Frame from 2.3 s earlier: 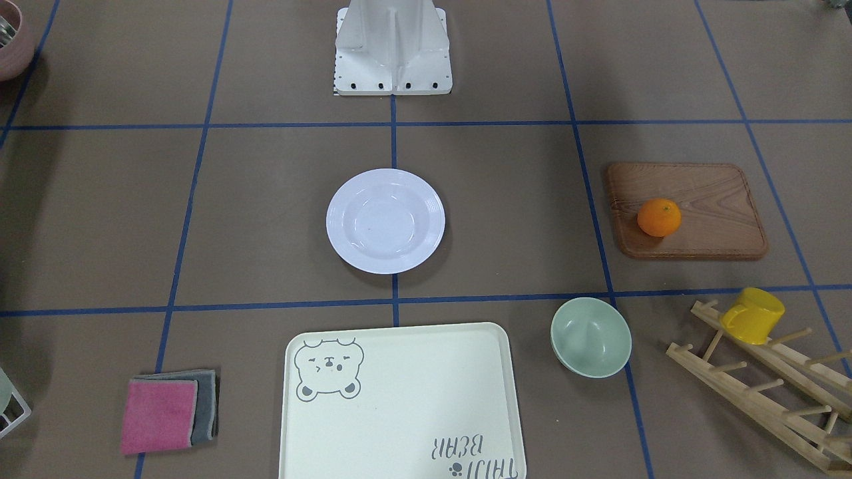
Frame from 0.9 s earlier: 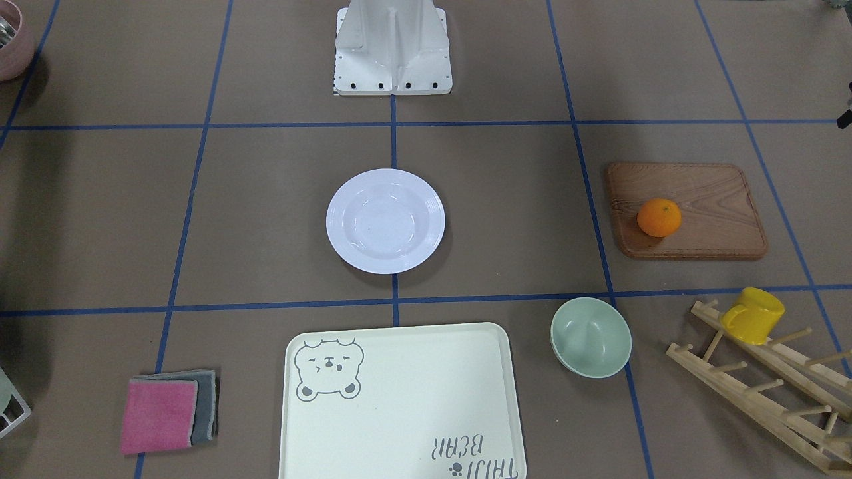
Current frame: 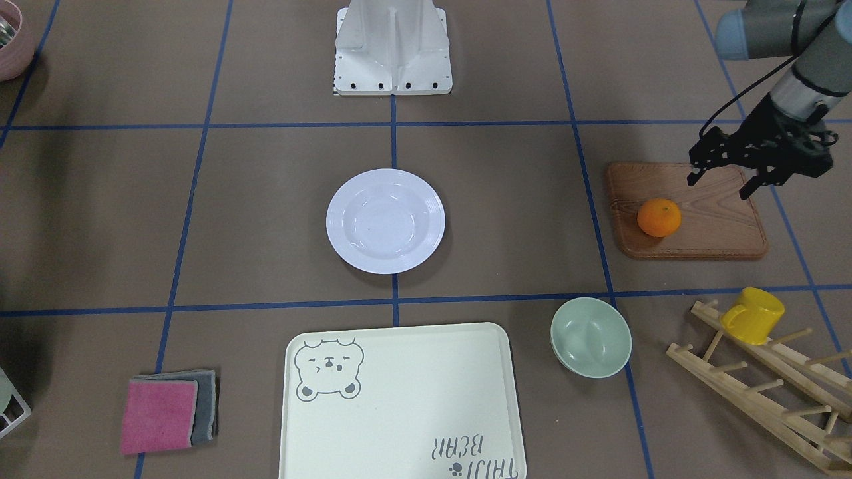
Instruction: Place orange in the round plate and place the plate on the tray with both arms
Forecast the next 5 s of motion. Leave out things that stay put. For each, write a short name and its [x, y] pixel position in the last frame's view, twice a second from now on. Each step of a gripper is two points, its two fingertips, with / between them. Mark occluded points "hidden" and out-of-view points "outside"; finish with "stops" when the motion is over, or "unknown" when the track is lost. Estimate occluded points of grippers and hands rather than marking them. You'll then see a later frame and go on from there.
orange: [659, 217] [659, 217] [649, 217] [611, 218] [573, 219] [526, 220] [466, 221] [406, 222] [377, 222] stops
robot's left gripper: [737, 198]/[688, 186] [689, 225]/[643, 214] [684, 230]/[639, 218] [676, 228]/[635, 216] [643, 231]/[606, 220] [520, 216]/[480, 209] [420, 214]/[380, 212] [397, 224]/[360, 223] [405, 230]/[358, 226] [531, 239]/[479, 226] [722, 233]/[662, 212]
robot's right gripper: outside outside outside outside outside outside [32, 211]/outside [71, 210]/[25, 215] [97, 200]/[60, 206] [144, 191]/[119, 194] [216, 174]/[198, 177]

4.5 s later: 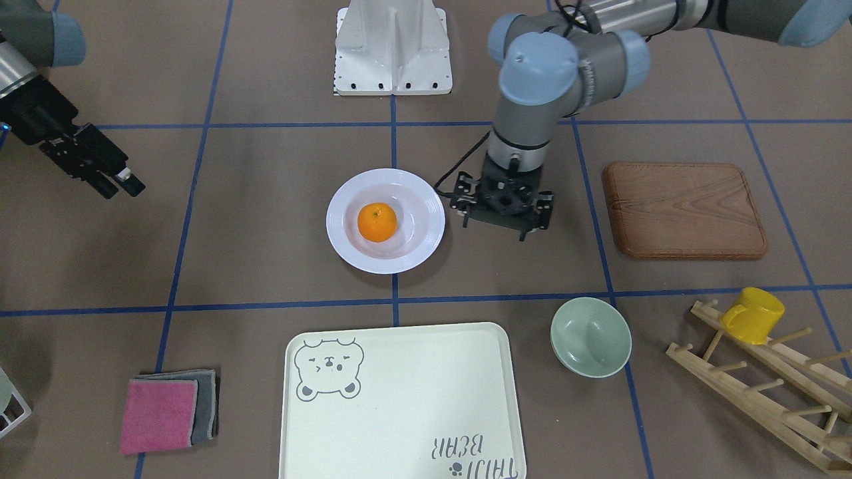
orange: [377, 222] [377, 222] [377, 222] [377, 222] [378, 223] [381, 225] [385, 227] [389, 227] [392, 226] [396, 305] [400, 389]
white round plate: [385, 221] [385, 221] [385, 221] [385, 221] [385, 222] [388, 224] [391, 227] [393, 225] [395, 221] [397, 292] [398, 368]
robot's left gripper: [518, 239]/[467, 226] [709, 234]/[649, 213] outside/[822, 197] outside outside outside outside outside outside outside outside
robot's right gripper: [138, 192]/[113, 195] [212, 175]/[194, 178] [260, 149]/[242, 156] [326, 144]/[309, 148] [365, 165]/[350, 163] [374, 178]/[362, 175] [377, 195]/[367, 193] [374, 195]/[372, 195] [378, 183]/[377, 183] [369, 235]/[368, 235] [384, 348]/[383, 346]

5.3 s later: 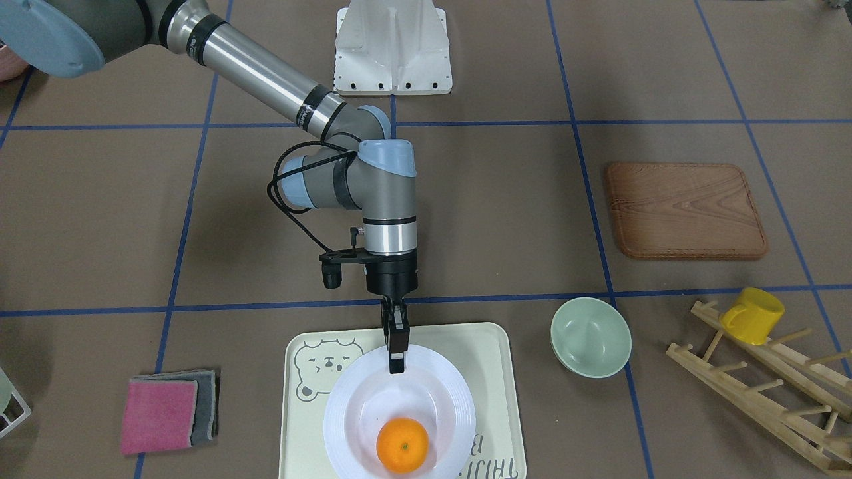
orange: [402, 444] [409, 426] [416, 407] [422, 391] stops
robot's right gripper: [398, 370]/[397, 367] [411, 344]/[399, 328] [370, 322]/[336, 302] [202, 317]/[149, 303] outside outside outside stops

